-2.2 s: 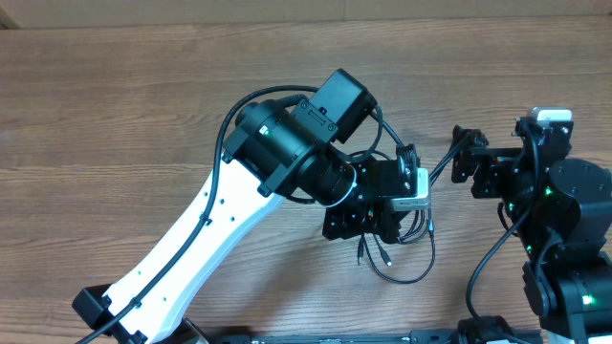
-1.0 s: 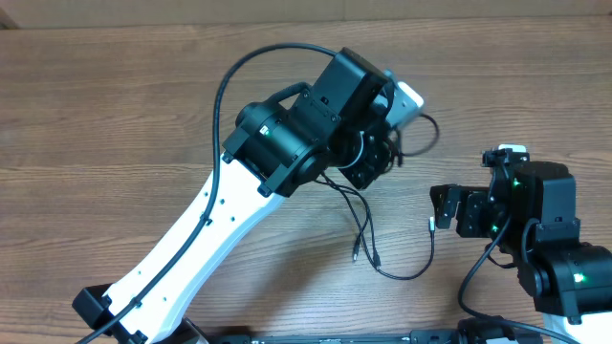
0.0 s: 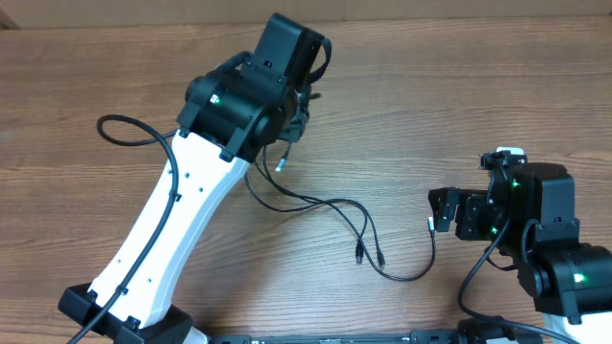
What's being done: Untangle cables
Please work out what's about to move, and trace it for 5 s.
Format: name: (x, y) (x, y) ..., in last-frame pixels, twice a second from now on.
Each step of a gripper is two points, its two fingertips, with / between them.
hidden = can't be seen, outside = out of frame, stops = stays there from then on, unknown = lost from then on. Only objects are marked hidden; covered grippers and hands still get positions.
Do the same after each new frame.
thin black cable: (307, 170) (293, 185) (295, 174) (295, 174) (295, 174) (295, 174) (295, 174) (295, 174) (296, 175) (301, 179) (297, 147)
robot's left gripper: (294, 95)/(294, 95) (233, 135)/(232, 76) (209, 148)/(236, 96) (184, 151)/(236, 123) (205, 186)/(251, 164) (238, 224)/(270, 197) (254, 210)/(280, 184) (254, 212)/(276, 191) (258, 214)/(271, 202) (261, 207)/(261, 207) (277, 115)/(278, 115)

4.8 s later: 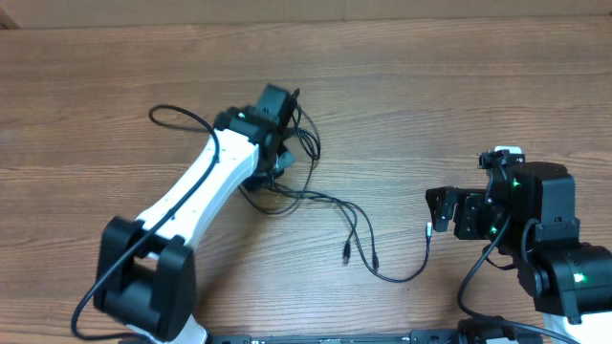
thin black cable: (302, 173) (290, 107) (318, 147) (346, 187) (350, 199) (381, 201) (435, 189) (506, 212) (577, 235) (577, 228) (578, 227)
robot's left gripper: (268, 172)/(268, 172) (273, 53)/(274, 53) (294, 101)/(294, 101) (312, 148)/(312, 148) (330, 166)/(330, 166) (339, 129)/(350, 201) (335, 127)/(349, 203) (335, 127)/(348, 203) (329, 123)/(345, 198) stops
robot's right gripper: (431, 195)/(482, 196) (430, 193)/(481, 195) (412, 169)/(459, 163) (379, 193)/(403, 140) (383, 198)/(397, 134) (388, 176)/(388, 176) (488, 57)/(488, 57) outside outside outside outside

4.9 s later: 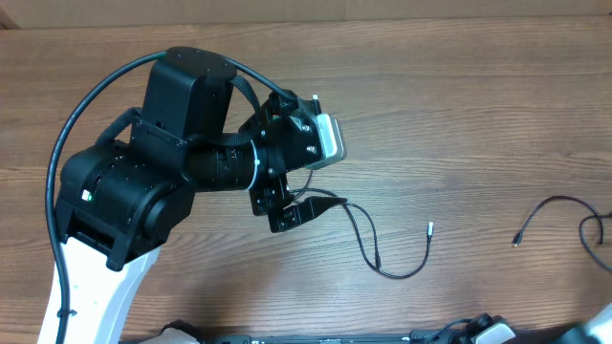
black cable with silver plug: (317, 192) (317, 192) (317, 192) (317, 192) (317, 192) (317, 192) (317, 192) (327, 190) (364, 194) (380, 207) (384, 213)
thin black cable: (577, 222) (583, 248) stops
black USB cable: (299, 178) (299, 178) (299, 178) (299, 178) (299, 178) (299, 178) (300, 177) (308, 170) (348, 146) (393, 118) (419, 101)
robot's left gripper: (327, 127)/(344, 200) (325, 122)/(344, 195) (243, 87)/(304, 109) (206, 91)/(266, 90) (179, 94)/(238, 87) (161, 99)/(220, 88) stops
robot's right gripper: outside outside (531, 152)/(558, 181) (436, 144)/(470, 144) (349, 150)/(377, 141) (303, 168)/(336, 162) (286, 182)/(307, 178) (312, 158)/(312, 158) (368, 82)/(368, 82) outside outside

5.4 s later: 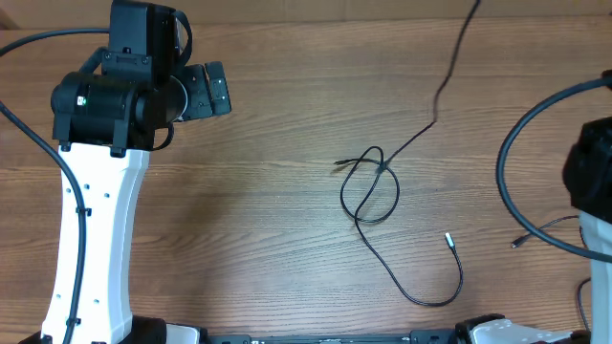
black cable with silver plug: (387, 218) (387, 218) (387, 218) (387, 218) (387, 218) (387, 218) (387, 218) (387, 218) (387, 218) (387, 219) (394, 156)
black USB cable: (440, 88) (520, 109) (531, 121) (542, 134) (553, 146) (555, 149) (557, 152) stops
robot's right gripper: outside outside outside outside outside outside (557, 134)/(581, 175) (486, 90)/(516, 122) (376, 134)/(419, 145) (365, 191)/(366, 191) (378, 148)/(378, 148)

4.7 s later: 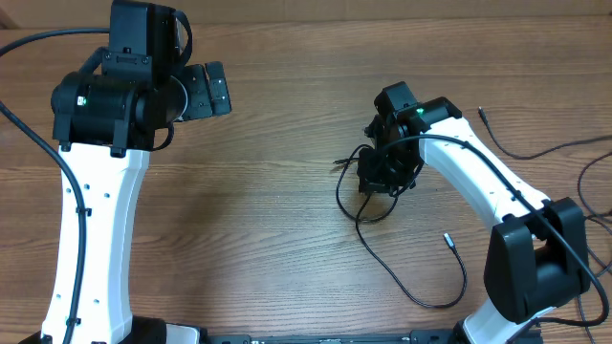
black cable with silver plug: (387, 220) (399, 114) (488, 99) (582, 91) (527, 65) (521, 66) (540, 81) (545, 85) stops
robot's right gripper: (363, 189)/(363, 189) (399, 80)/(399, 80) outside outside outside outside outside (608, 69)/outside outside (533, 23)/(577, 58) (471, 120)/(520, 143)

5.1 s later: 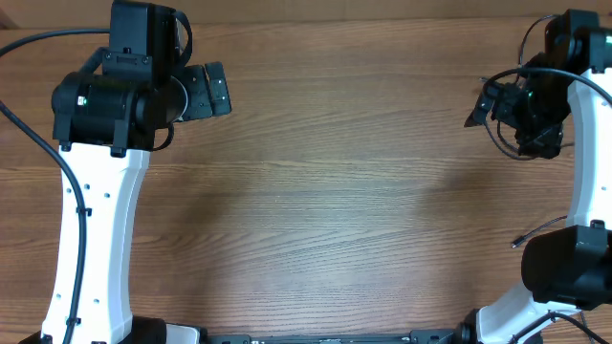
robot's left gripper: (161, 100)/(220, 89) (161, 100)/(220, 89) (161, 100)/(220, 89) (161, 100)/(220, 89) (161, 100)/(220, 89) (153, 118)/(213, 103) (178, 173)/(220, 155) (175, 187)/(206, 178) (163, 209)/(200, 193) (163, 204)/(212, 198) (164, 204)/(212, 198)
robot's right gripper: (469, 126)/(517, 150) (469, 124)/(517, 148) (471, 110)/(518, 134) (471, 103)/(518, 126) stops

